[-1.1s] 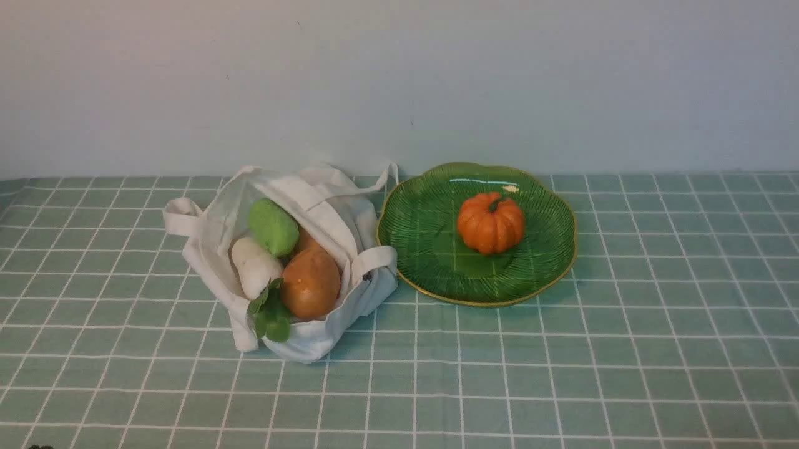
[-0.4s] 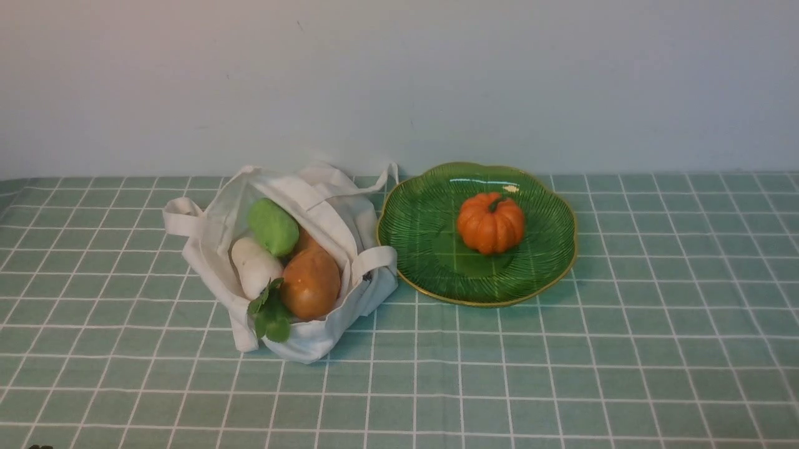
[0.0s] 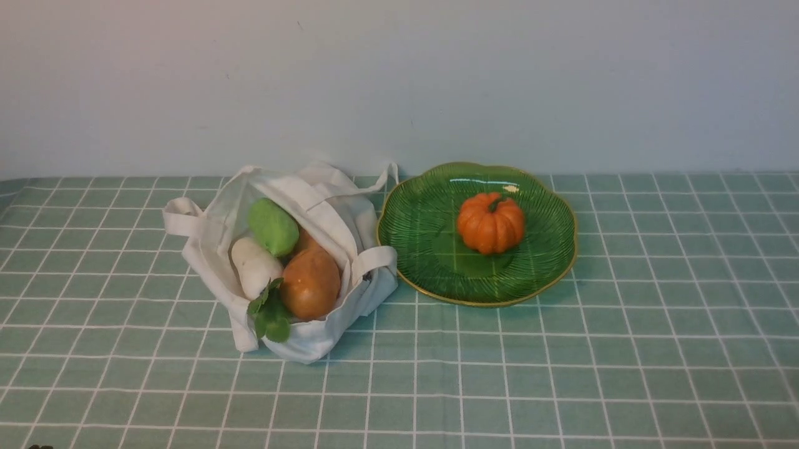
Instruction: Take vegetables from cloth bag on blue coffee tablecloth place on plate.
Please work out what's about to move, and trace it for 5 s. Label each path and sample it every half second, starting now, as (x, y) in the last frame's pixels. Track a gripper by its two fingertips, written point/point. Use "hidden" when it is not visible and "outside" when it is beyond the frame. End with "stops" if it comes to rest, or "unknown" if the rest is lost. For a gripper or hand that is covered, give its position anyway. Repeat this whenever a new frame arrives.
green cucumber: (272, 226) (272, 226) (272, 226) (272, 226) (272, 226) (272, 226) (272, 228) (247, 236) (221, 236) (299, 199) (434, 195)
robot's left gripper: outside outside outside outside (139, 426)/(139, 426) (182, 268)/(219, 262) (236, 231)/(281, 220) (276, 244)/(308, 231) (193, 257)/(230, 252) (315, 206)/(352, 202) (425, 188)/(458, 193)

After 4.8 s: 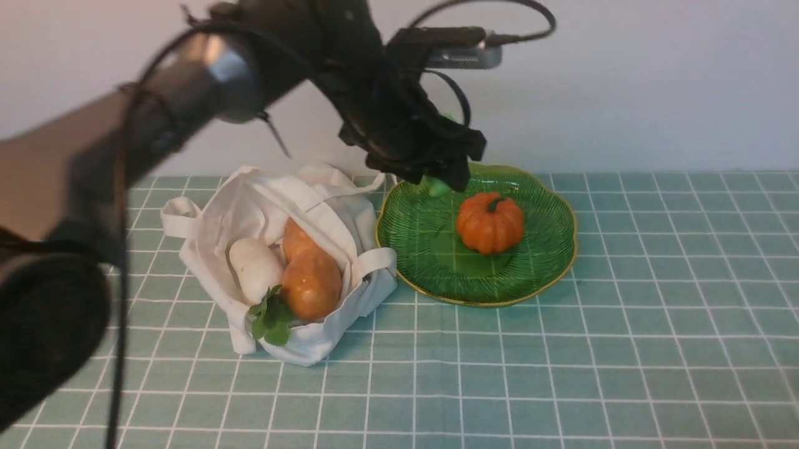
green cucumber: (436, 176) (432, 232) (430, 233) stops
robot's left gripper: (426, 178)/(461, 183) (413, 213)/(463, 217) (427, 126)/(455, 132) (311, 114)/(311, 114) (234, 349)/(234, 349) (214, 442)/(214, 442) (104, 431)/(104, 431) outside stops

